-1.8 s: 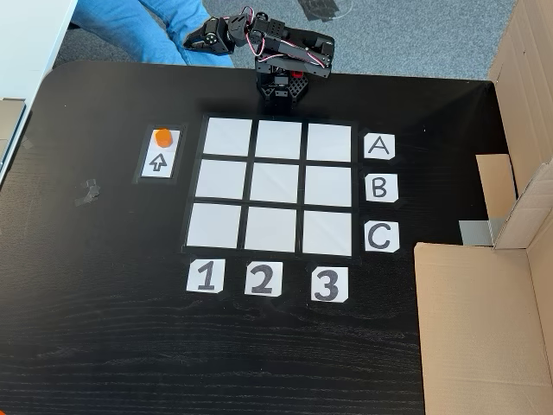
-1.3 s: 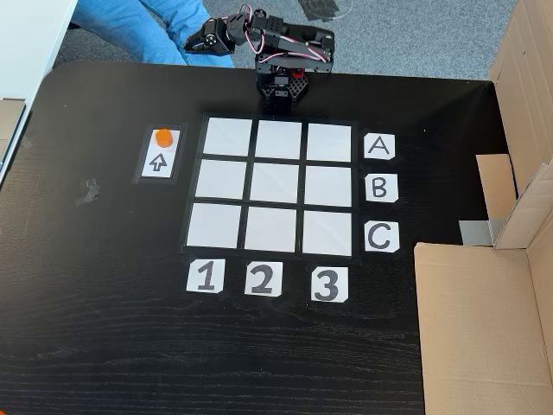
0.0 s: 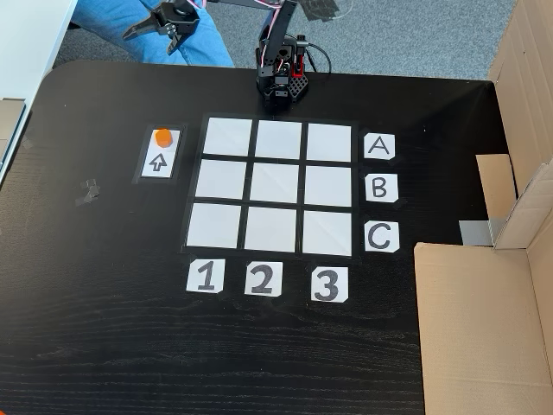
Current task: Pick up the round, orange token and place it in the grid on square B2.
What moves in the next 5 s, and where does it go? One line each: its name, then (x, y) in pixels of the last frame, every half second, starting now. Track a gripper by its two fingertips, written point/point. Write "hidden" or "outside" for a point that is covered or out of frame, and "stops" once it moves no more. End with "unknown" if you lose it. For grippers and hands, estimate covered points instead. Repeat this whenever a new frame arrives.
round orange token: (163, 137) (163, 137) (163, 137) (163, 137) (163, 137) (162, 138) (162, 138) (181, 133) (200, 128) (219, 123) (261, 143)
gripper: (170, 51)/(129, 53) (162, 71)/(121, 84) (165, 97)/(129, 120) (167, 112)/(136, 140) (172, 123)/(144, 154) (169, 129)/(141, 159) (170, 135)/(159, 148) (168, 135)/(162, 142) (171, 119)/(165, 124) (225, 123)/(223, 127) (270, 140)/(270, 146)

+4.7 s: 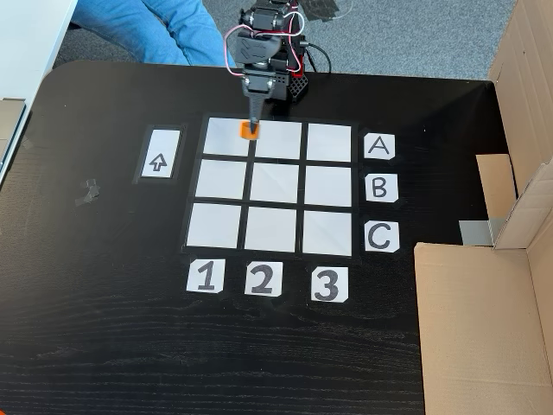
round orange token: (250, 130) (268, 151) (268, 159) (267, 169) (270, 175) stops
gripper: (253, 129)/(253, 134) (272, 145)/(272, 152) (272, 152)/(271, 161) (272, 161)/(271, 169) (275, 169)/(274, 177) (277, 166)/(272, 191) (278, 164)/(271, 196) (268, 149)/(257, 170) (197, 95)/(197, 95) (189, 60)/(189, 60) (189, 60)/(189, 60)

